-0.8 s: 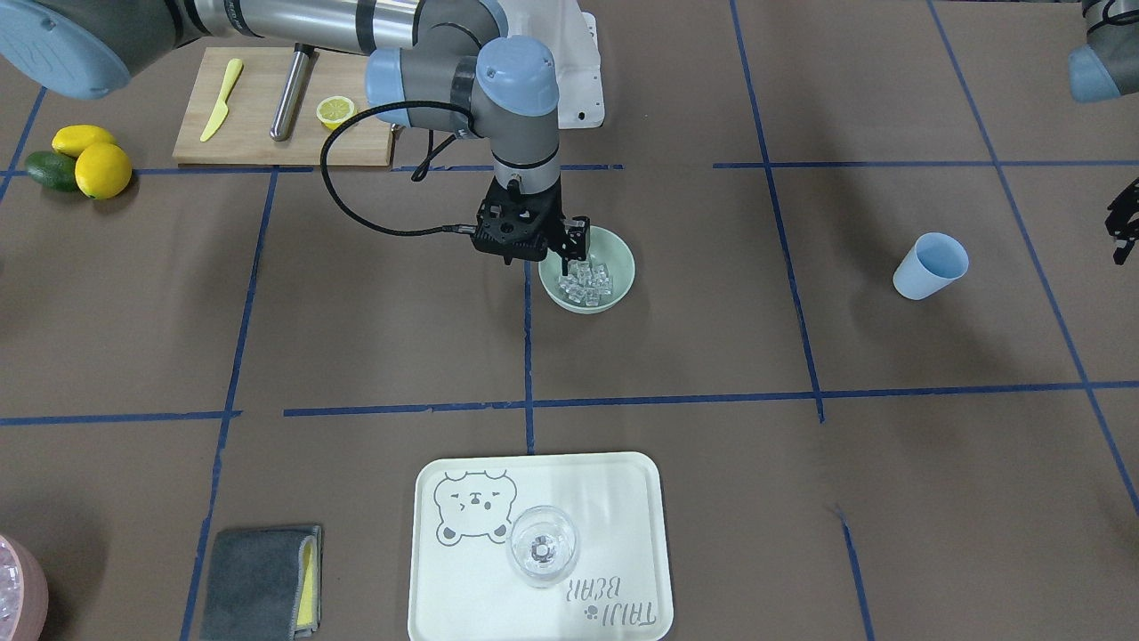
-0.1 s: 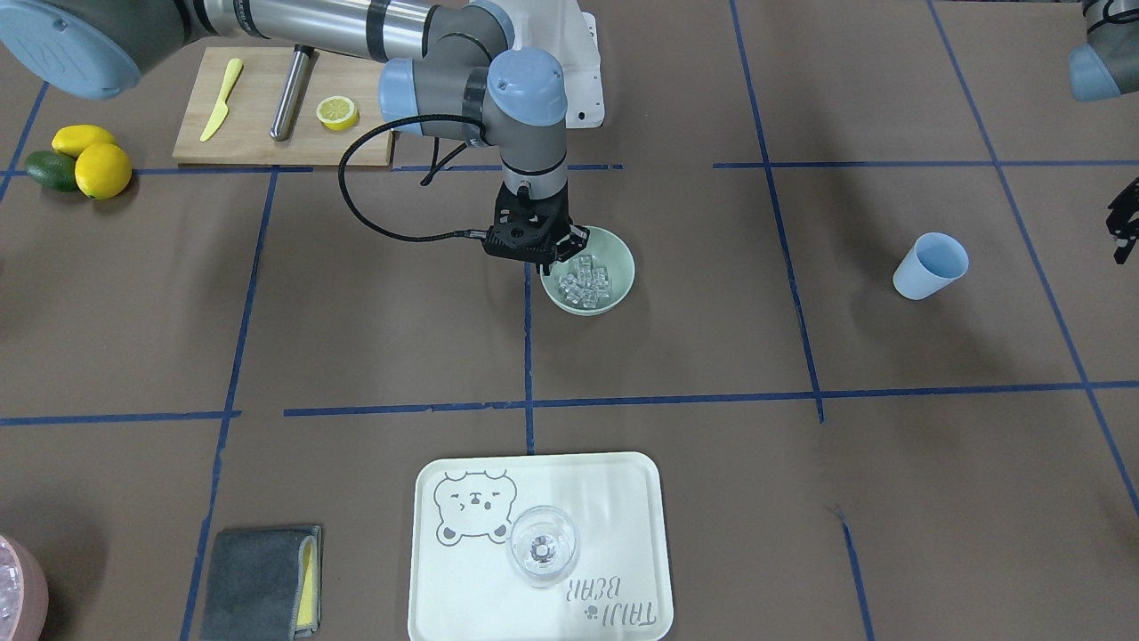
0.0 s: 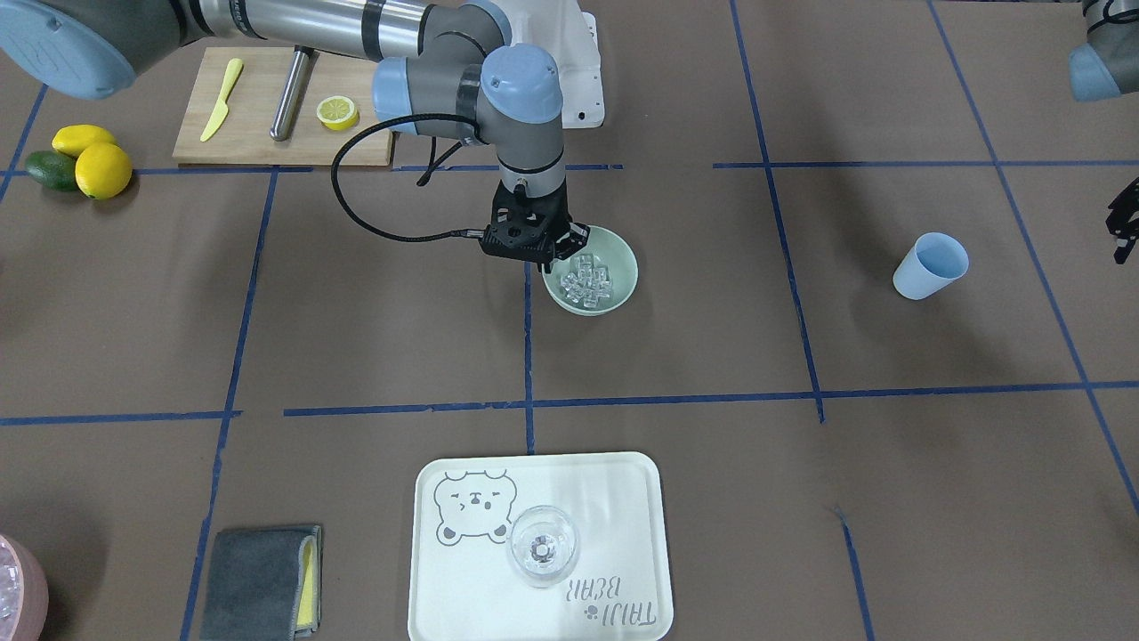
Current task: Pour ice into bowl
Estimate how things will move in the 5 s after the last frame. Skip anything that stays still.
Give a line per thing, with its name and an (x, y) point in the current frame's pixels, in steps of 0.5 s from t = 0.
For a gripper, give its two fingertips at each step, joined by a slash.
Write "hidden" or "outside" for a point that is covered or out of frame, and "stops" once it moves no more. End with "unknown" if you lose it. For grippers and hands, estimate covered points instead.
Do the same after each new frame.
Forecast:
green bowl of ice: (591, 271) (472, 259) (327, 259) (164, 266) (148, 270) stops
robot's left gripper: outside/(1123, 261) outside/(1122, 261) outside/(1114, 259) outside/(1106, 256) outside/(1106, 254) outside/(1106, 251) outside/(1106, 250) outside/(1106, 250) outside/(1101, 249) outside/(1096, 246) outside
robot's right gripper: (546, 271)/(543, 270) (459, 259)/(455, 259) (255, 269)/(252, 268) (115, 275)/(112, 276) (110, 286)/(107, 286) (116, 285)/(113, 285) (122, 284)/(119, 284) (126, 284)/(108, 285) (113, 265)/(59, 271) (19, 261)/outside outside

